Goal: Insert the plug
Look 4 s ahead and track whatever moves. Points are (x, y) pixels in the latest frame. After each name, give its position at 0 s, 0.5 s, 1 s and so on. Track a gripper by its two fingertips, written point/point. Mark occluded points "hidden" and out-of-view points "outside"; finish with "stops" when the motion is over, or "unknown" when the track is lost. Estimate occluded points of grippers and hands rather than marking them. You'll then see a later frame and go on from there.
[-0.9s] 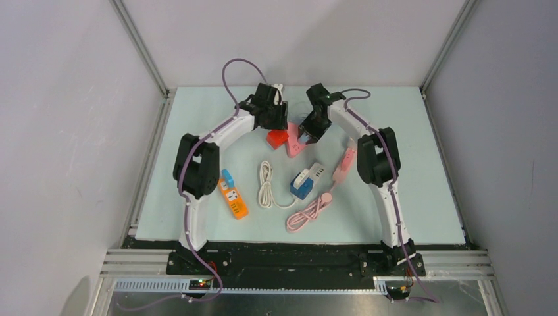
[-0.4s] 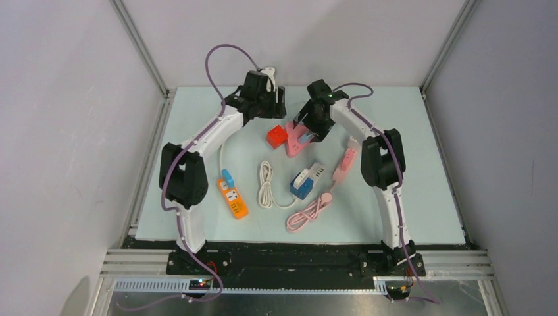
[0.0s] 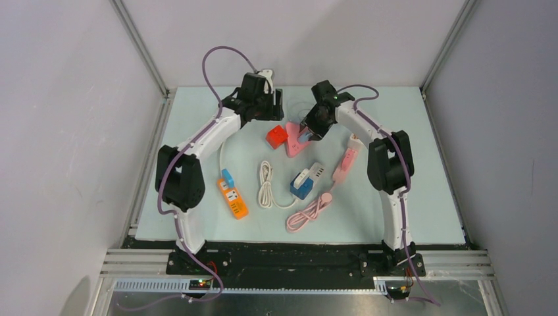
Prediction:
light blue plug: (304, 136) (301, 136) (296, 135) (292, 132) stops
pink triangular power strip: (297, 140) (295, 138) (290, 136) (286, 133) stops
red cube socket: (277, 136) (275, 135) (270, 131) (267, 128) (265, 127) stops
robot's left gripper: (266, 114)/(283, 115) (265, 115)/(282, 116) (263, 121)/(279, 121) (260, 120)/(277, 120) (256, 122)/(273, 123) (244, 121)/(265, 120) (218, 134)/(243, 127) (185, 158)/(210, 152) (170, 175)/(195, 171)
robot's right gripper: (301, 132)/(309, 139) (302, 134)/(305, 137) (298, 138)/(300, 140) (292, 135)/(294, 137) (288, 128)/(302, 141) (292, 127)/(310, 143) (322, 130)/(342, 145) (407, 138)/(429, 158) (437, 155)/(458, 178)

